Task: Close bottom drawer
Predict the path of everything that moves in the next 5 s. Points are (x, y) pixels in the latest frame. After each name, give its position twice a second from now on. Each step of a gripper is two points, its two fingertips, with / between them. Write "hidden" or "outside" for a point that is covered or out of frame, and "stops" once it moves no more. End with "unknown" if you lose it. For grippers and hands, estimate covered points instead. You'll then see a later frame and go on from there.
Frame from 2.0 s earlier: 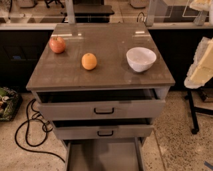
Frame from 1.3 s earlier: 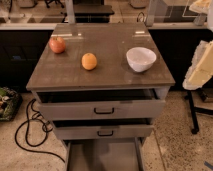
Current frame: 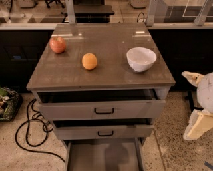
white gripper with yellow fingers: (182, 73)/(186, 138) (177, 96)/(178, 159) (178, 98)/(180, 159) (181, 110)/(188, 166) (181, 122)/(190, 170) (177, 131)/(185, 170) (173, 135)/(181, 170) (169, 137)/(176, 170) (165, 140)/(171, 170) (160, 145)/(166, 170) (161, 151)/(165, 170)

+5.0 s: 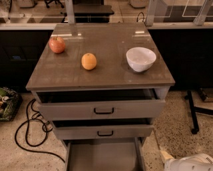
white gripper with yellow fingers: (161, 151)/(165, 170) (160, 152)/(164, 170) (155, 155)/(159, 170) (149, 159)/(153, 170) (143, 161)/(147, 170) outside outside outside outside outside outside

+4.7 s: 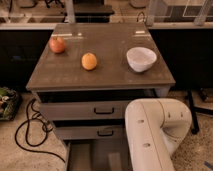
gray drawer with black handle: (104, 158) (104, 158) (104, 158) (104, 158) (104, 158) (104, 158) (104, 156) (104, 155) (104, 153) (104, 150) (104, 148)

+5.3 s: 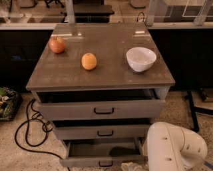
gray drawer with black handle: (104, 147) (104, 145) (104, 144) (104, 142) (104, 141) (104, 139) (104, 137) (104, 137) (104, 137) (104, 136) (104, 135)
white gripper with yellow fingers: (122, 164)/(121, 166) (121, 162)/(120, 164) (120, 160)/(119, 163) (119, 158)/(119, 161) (119, 157)/(118, 159) (119, 154)/(118, 156) (118, 153)/(117, 155) (117, 153)/(117, 155) (117, 153)/(116, 155) (117, 151)/(117, 160) (117, 150)/(118, 164)

